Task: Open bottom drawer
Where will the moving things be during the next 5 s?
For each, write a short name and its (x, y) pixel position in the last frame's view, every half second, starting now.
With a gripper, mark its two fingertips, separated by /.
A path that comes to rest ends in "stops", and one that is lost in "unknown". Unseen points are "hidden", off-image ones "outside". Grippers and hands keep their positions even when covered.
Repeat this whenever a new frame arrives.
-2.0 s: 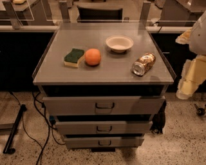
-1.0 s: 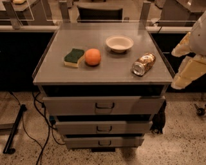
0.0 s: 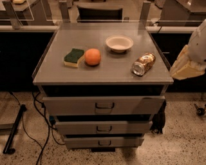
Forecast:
robot gripper with yellow fingers: (170, 73)/(171, 75) (162, 90)/(163, 94) (158, 98)/(159, 102) (158, 110)/(159, 114) (154, 128)/(155, 131) (150, 142)/(151, 145) (148, 147)/(149, 150) (141, 153)/(142, 156) (137, 156)/(138, 159) (135, 158)/(136, 161) (133, 160)/(134, 162)

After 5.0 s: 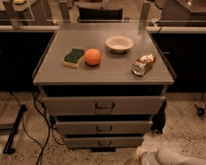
robot gripper with yellow fingers: (133, 160)/(134, 162) (131, 159)/(132, 162) (132, 157)/(132, 164) (133, 152)/(132, 164) (132, 144)/(132, 164) (131, 143)/(131, 164) (131, 140)/(131, 164) (129, 137)/(128, 164) (128, 135)/(127, 164) (128, 135)/(126, 161) (128, 136)/(126, 159)

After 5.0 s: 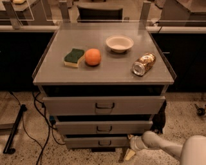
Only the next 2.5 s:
robot gripper with yellow fingers: (128, 136)/(126, 159) (128, 136)/(126, 159) (128, 136)/(126, 159) (129, 137)/(127, 161) (129, 138)/(129, 164) (129, 139)/(129, 164)

